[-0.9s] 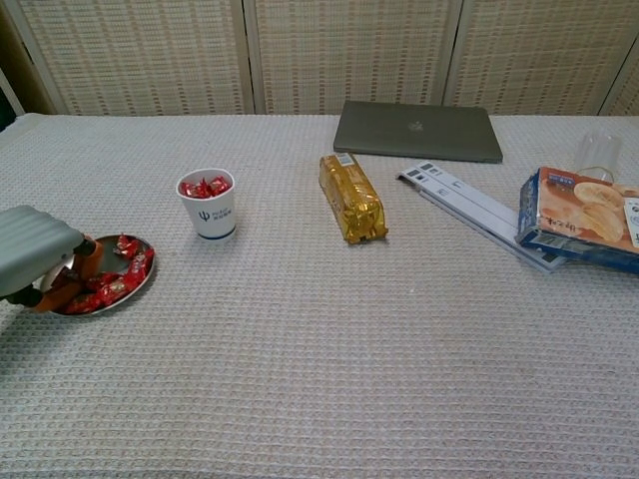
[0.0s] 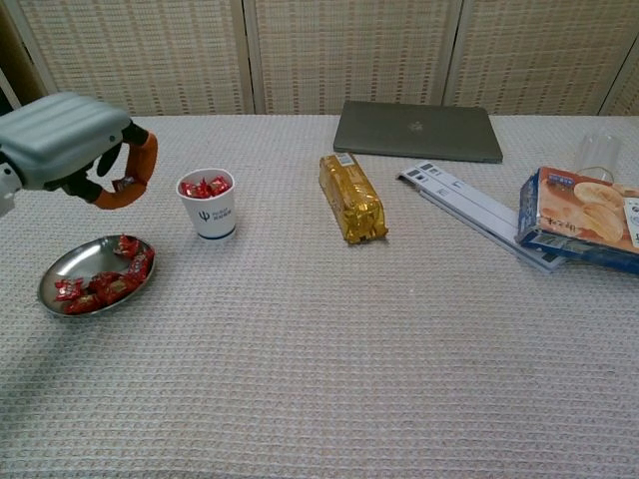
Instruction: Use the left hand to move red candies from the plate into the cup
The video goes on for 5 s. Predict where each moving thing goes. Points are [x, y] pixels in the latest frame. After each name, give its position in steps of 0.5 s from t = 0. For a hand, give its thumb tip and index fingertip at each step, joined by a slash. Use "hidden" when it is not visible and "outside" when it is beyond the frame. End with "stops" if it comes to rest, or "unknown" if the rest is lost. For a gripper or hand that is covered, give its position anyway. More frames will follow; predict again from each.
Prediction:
red wrapped candy: [127, 185] [198, 174] [221, 180] stops
red wrapped candy: [116, 289] [116, 289] [116, 289] [116, 289] [117, 289] [117, 285] [118, 259] [155, 196] [192, 163] [200, 179] [202, 181]
left robot hand: [141, 189]/[140, 181] [207, 179]/[214, 164] [207, 184]/[230, 151] [145, 226]/[180, 180] [92, 292]/[128, 257] [107, 294]/[128, 274] [112, 268]/[127, 252] [150, 204]/[162, 188] [188, 169]/[199, 154] [198, 182]/[212, 163] [200, 181]/[221, 155]

